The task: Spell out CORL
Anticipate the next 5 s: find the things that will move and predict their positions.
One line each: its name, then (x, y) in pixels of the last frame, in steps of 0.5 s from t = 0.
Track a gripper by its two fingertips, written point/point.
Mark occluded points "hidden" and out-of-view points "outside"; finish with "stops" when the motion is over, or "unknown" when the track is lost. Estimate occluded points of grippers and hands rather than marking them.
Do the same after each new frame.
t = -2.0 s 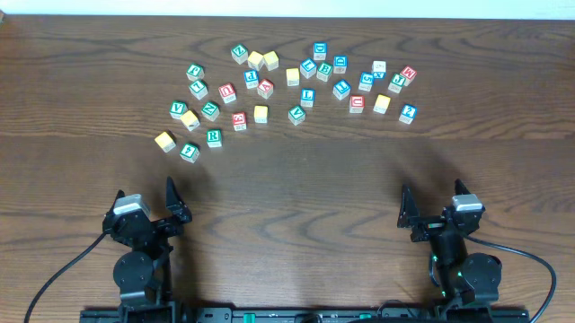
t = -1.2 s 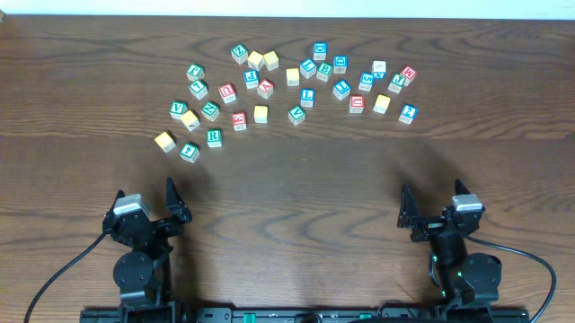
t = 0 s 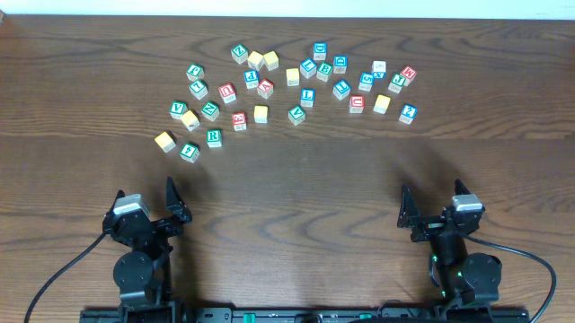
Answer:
robot's left gripper: (125, 192)/(169, 180) (125, 192)/(169, 180) (125, 192)/(169, 180) (125, 192)/(169, 180) (130, 190)/(174, 180) (131, 188)/(175, 179) (136, 184)/(181, 178) (138, 181)/(182, 174) (139, 167)/(183, 160) (136, 154)/(181, 147) (137, 132)/(183, 127)

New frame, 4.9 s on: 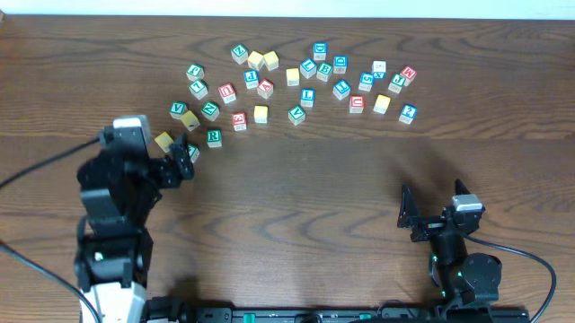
robot's left gripper: (137, 137)/(184, 133) (139, 109)/(185, 104) (141, 106)/(187, 101) (142, 105)/(187, 100) (159, 83)/(203, 78) (168, 76)/(211, 72) (171, 84)/(213, 77) stops
robot's right gripper: (404, 185)/(452, 180) (404, 185)/(452, 180) (404, 185)/(452, 180) (404, 185)/(452, 180) (404, 185)/(452, 180) (404, 185)/(452, 180) (405, 185)/(452, 180) (409, 181)/(458, 177) (412, 166)/(464, 160) (407, 119)/(459, 112) (392, 86)/(439, 81)

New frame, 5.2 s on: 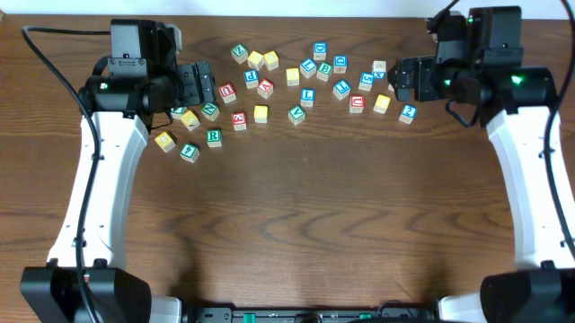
yellow C letter block: (382, 104) (382, 104) (382, 104) (382, 104) (382, 104) (380, 104) (379, 104) (382, 100) (351, 118) hidden hidden
robot's left gripper: (171, 88)/(213, 80) (171, 88)/(213, 80) (171, 88)/(213, 81) (171, 89)/(213, 82) (171, 90)/(213, 82) (171, 91)/(213, 83) (171, 91)/(213, 83) (171, 87)/(213, 80) (159, 87)/(202, 79) (140, 89)/(183, 78) (140, 91)/(183, 80)
robot's right gripper: (388, 75)/(434, 70) (381, 68)/(421, 66) (384, 69)/(415, 77) (380, 78)/(404, 87) (380, 85)/(398, 91) (372, 95)/(387, 100) (375, 98)/(384, 100) (379, 96)/(387, 98) (343, 114)/(353, 115) (286, 130)/(296, 129) (277, 143)/(285, 143)

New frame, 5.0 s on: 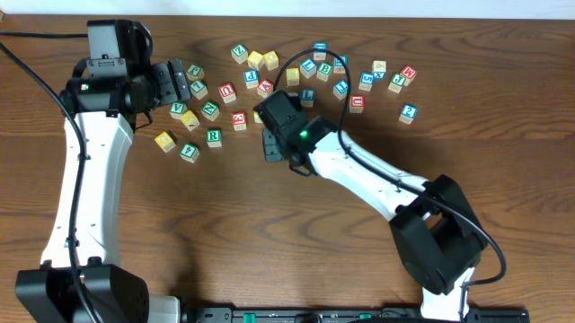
robot's left gripper: (140, 91)/(183, 80) (140, 93)/(183, 81) (140, 93)/(183, 81) (140, 93)/(183, 81) (141, 94)/(184, 82) (144, 94)/(187, 83) (160, 94)/(202, 86) (171, 94)/(211, 86) (125, 101)/(165, 85) stops
robot's right gripper: (277, 143)/(285, 143) (282, 148)/(291, 148) (278, 150)/(297, 151) (268, 122)/(293, 120) (266, 98)/(291, 95) (275, 95)/(299, 93) (283, 91)/(307, 90) (282, 84)/(303, 84) (250, 104)/(271, 103) (251, 109)/(270, 108) (257, 112)/(269, 112)

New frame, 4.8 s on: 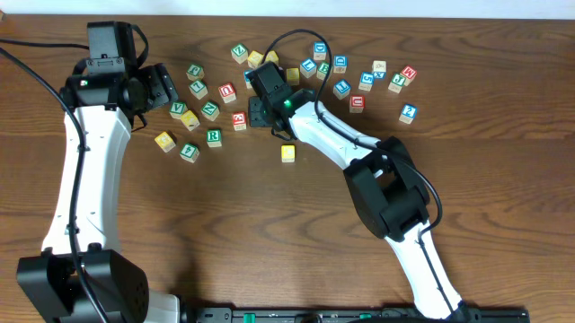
robot's left gripper: (124, 103)/(164, 87) (124, 103)/(164, 87) (124, 103)/(164, 87) (124, 103)/(164, 86) (123, 100)/(163, 84) (123, 100)/(163, 84) (123, 100)/(163, 84) (123, 100)/(163, 84) (123, 100)/(163, 84) (123, 99)/(163, 83) (132, 91)/(173, 76)
robot's right gripper: (254, 112)/(270, 112) (259, 112)/(269, 112) (262, 106)/(272, 105) (300, 100)/(311, 99) (308, 131)/(318, 131) (306, 147)/(315, 147) (305, 148)/(314, 148) (299, 151)/(313, 151) (299, 150)/(315, 151) (313, 129)/(330, 131) (337, 105)/(358, 108)

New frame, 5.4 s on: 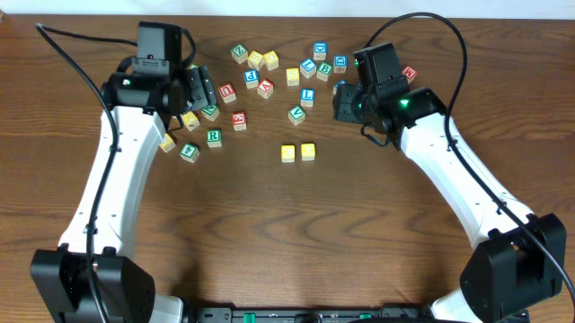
robot's left gripper: (167, 101)/(205, 90) (178, 121)/(212, 109) (192, 129)/(224, 119) (193, 127)/(225, 117) (198, 136)/(226, 128) (201, 138)/(226, 132) (207, 137)/(224, 134) (209, 138)/(221, 136) (222, 120)/(234, 118) (304, 125)/(316, 126) (327, 147)/(339, 148)
robot's right gripper: (335, 101)/(358, 104) (335, 103)/(358, 106) (335, 104)/(359, 107) (336, 105)/(359, 108) (336, 105)/(360, 108) (337, 105)/(361, 109) (338, 107)/(362, 110) (339, 107)/(364, 110) (366, 96)/(392, 103) (393, 96)/(418, 105) (393, 101)/(419, 109)

